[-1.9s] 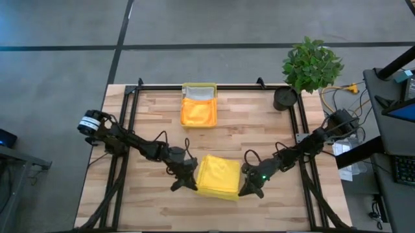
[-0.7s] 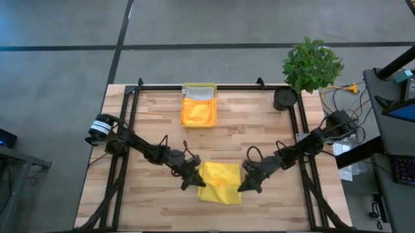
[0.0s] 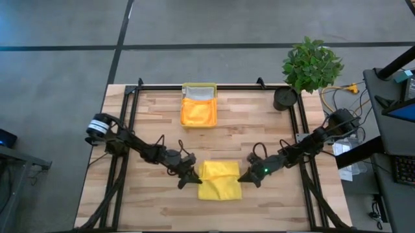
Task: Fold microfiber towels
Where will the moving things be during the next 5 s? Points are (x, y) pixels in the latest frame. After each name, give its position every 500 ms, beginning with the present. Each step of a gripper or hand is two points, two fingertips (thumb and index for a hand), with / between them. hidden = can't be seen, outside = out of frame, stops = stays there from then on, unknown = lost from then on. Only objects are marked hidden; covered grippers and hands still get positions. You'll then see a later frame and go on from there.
yellow microfiber towel: (220, 181) (219, 175) (218, 173) (218, 173) (218, 172) (218, 172) (218, 173) (221, 173) (221, 173) (221, 174) (221, 179)
robot's left gripper: (202, 182)/(202, 182) (202, 171)/(202, 171) (201, 167)/(201, 167) (200, 167)/(200, 167) (200, 161)/(201, 164) (203, 159)/(206, 165) (205, 157)/(209, 162) (206, 160)/(209, 165) (206, 159)/(209, 165) (215, 157)/(215, 159) (208, 176)/(208, 176)
robot's right gripper: (238, 181)/(238, 181) (236, 171)/(236, 171) (238, 169)/(238, 169) (239, 167)/(239, 167) (239, 168)/(240, 166) (233, 170)/(234, 165) (228, 181)/(229, 176) (233, 184)/(233, 180) (235, 185)/(235, 182) (239, 188)/(239, 186) (241, 175)/(242, 174)

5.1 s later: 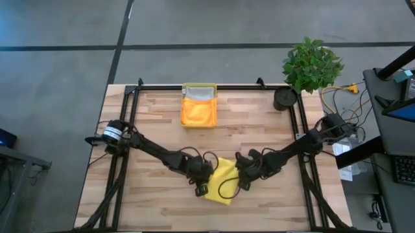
robot's left gripper: (207, 181)/(207, 181) (206, 179)/(206, 179) (207, 180)/(207, 180) (207, 184)/(207, 184) (207, 182)/(207, 183) (206, 176)/(209, 183) (207, 162)/(213, 167) (204, 160)/(210, 165) (204, 159)/(210, 165) (206, 155)/(211, 161) (211, 152)/(214, 164)
robot's right gripper: (240, 172)/(241, 170) (234, 176)/(235, 175) (229, 180)/(230, 179) (227, 174)/(227, 172) (236, 170)/(238, 168) (236, 165)/(242, 165) (235, 159)/(241, 160) (231, 160)/(237, 160) (231, 162)/(234, 161) (228, 163)/(228, 163) (225, 165)/(225, 165)

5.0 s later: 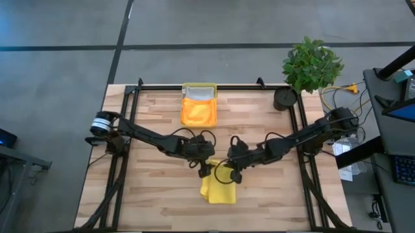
yellow microfiber towel: (219, 182) (219, 180) (219, 180) (219, 180) (218, 180) (212, 165) (207, 135) (206, 102) (202, 77) (202, 82) (201, 93)
robot's left gripper: (211, 152)/(214, 164) (213, 155)/(215, 170) (217, 162)/(217, 177) (215, 166)/(215, 174) (212, 170)/(212, 170) (204, 158)/(204, 158) (196, 135)/(196, 135) (195, 95)/(195, 95) (196, 67)/(196, 67) (195, 76)/(195, 76) (197, 91)/(197, 91)
robot's right gripper: (225, 165)/(225, 165) (223, 164)/(223, 164) (222, 163)/(222, 163) (222, 163)/(222, 163) (222, 163)/(222, 163) (216, 154)/(216, 154) (209, 125)/(209, 125) (212, 90)/(212, 90) (212, 69)/(212, 69) (212, 75)/(212, 75) (211, 94)/(211, 94)

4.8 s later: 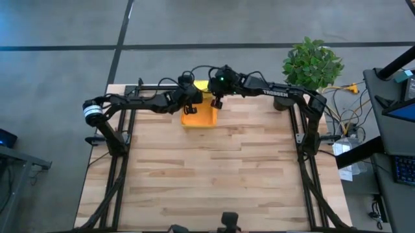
yellow microfiber towel: (202, 90) (200, 97) (199, 105) (198, 110) (196, 112) (195, 113) stops
passer-by's hand: outside outside outside outside outside outside outside outside outside (36, 138)/(43, 143) (85, 87)/(86, 95)
robot's left gripper: (195, 87)/(195, 87) (196, 101)/(196, 101) (196, 116)/(196, 116) (195, 120)/(195, 121) (186, 112)/(189, 120) (187, 104)/(191, 112) (188, 105)/(192, 112) (197, 123)/(198, 126) (203, 127)/(203, 127) (196, 120)/(196, 120) (200, 127)/(201, 127)
robot's right gripper: (211, 87)/(211, 87) (209, 103)/(209, 103) (208, 113)/(208, 113) (210, 120)/(210, 120) (210, 115)/(211, 110) (207, 104)/(207, 104) (206, 106)/(206, 106) (217, 95)/(217, 95) (237, 100)/(237, 100) (239, 106)/(239, 106) (238, 106)/(238, 106)

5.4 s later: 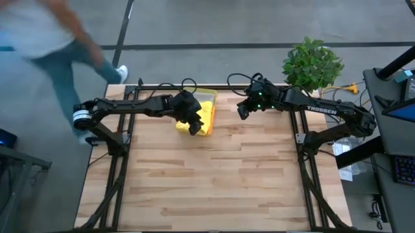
robot's left gripper: (201, 119)/(203, 124) (201, 128)/(201, 128) (202, 133)/(202, 133) (204, 128)/(204, 128) (202, 111)/(202, 111) (204, 118)/(204, 118) (196, 108)/(196, 108) (182, 114)/(182, 114) (180, 115)/(180, 115) (181, 119)/(181, 119) (182, 119)/(182, 119)
robot's right gripper: (237, 105)/(237, 105) (237, 105)/(237, 105) (237, 106)/(237, 106) (237, 107)/(237, 107) (222, 115)/(222, 115) (218, 117)/(218, 117) (219, 116)/(219, 116) (210, 106)/(212, 105) (208, 102)/(212, 100) (206, 107)/(210, 105) (201, 101)/(202, 101)

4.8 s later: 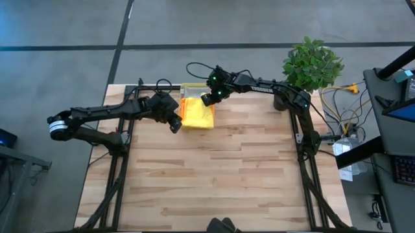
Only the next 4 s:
yellow microfiber towel: (198, 113) (191, 102) (191, 101) (194, 106) (197, 108) stops
robot's left gripper: (181, 119)/(181, 119) (182, 118)/(182, 118) (179, 112)/(179, 112) (179, 113)/(179, 113) (183, 115)/(183, 115) (194, 119)/(194, 119) (193, 121)/(193, 121) (191, 116)/(191, 116) (187, 121)/(187, 121)
robot's right gripper: (205, 104)/(205, 104) (193, 90)/(193, 90) (191, 86)/(191, 86) (200, 100)/(200, 100) (204, 103)/(205, 102) (206, 100)/(210, 97) (207, 104)/(208, 103) (207, 96)/(207, 96) (214, 90)/(214, 90)

